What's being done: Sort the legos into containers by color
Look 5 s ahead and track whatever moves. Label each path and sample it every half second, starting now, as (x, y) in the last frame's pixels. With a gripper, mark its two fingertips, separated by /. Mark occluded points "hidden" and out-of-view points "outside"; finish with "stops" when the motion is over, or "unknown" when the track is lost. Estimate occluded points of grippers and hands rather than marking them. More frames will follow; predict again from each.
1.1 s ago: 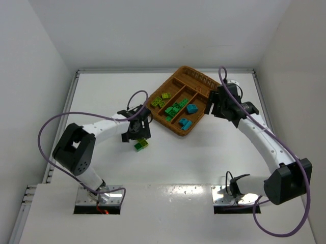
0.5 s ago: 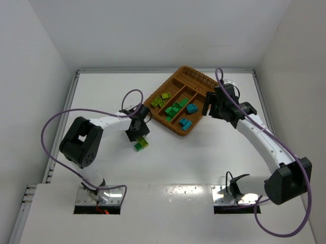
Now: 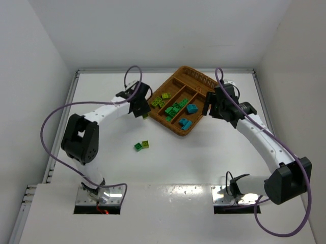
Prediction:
lime green lego brick: (145, 115) (167, 96) (174, 93) stops
lime green lego brick: (145, 144) (145, 144) (145, 144) (145, 144) (146, 144) (150, 143) (156, 105) (166, 97) stops
robot's left gripper: (142, 114)/(147, 112) (149, 102)/(163, 97) (141, 128)/(155, 128) (144, 138)/(157, 139) (143, 141)/(152, 142) (148, 141)/(153, 141) (154, 100)/(159, 99) (147, 101)/(159, 99) (129, 150)/(146, 144) (137, 148)/(142, 146) (158, 109)/(164, 108)
robot's right gripper: (205, 111)/(220, 114) (205, 112)/(220, 115) (204, 113)/(219, 116) (202, 114)/(217, 116) (202, 114)/(217, 116) (201, 114)/(217, 116) (203, 114)/(218, 116) (204, 113)/(219, 115) (200, 115)/(216, 117) stops

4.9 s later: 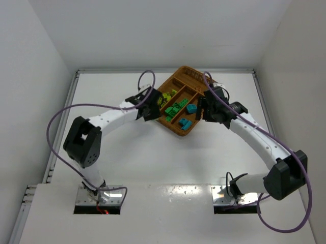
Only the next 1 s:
robot's left gripper: (152, 118)/(158, 116) (166, 102)/(182, 100) (136, 100)/(155, 98)
robot's right gripper: (199, 116)/(214, 118) (206, 111)/(223, 114) (208, 113)/(228, 118)

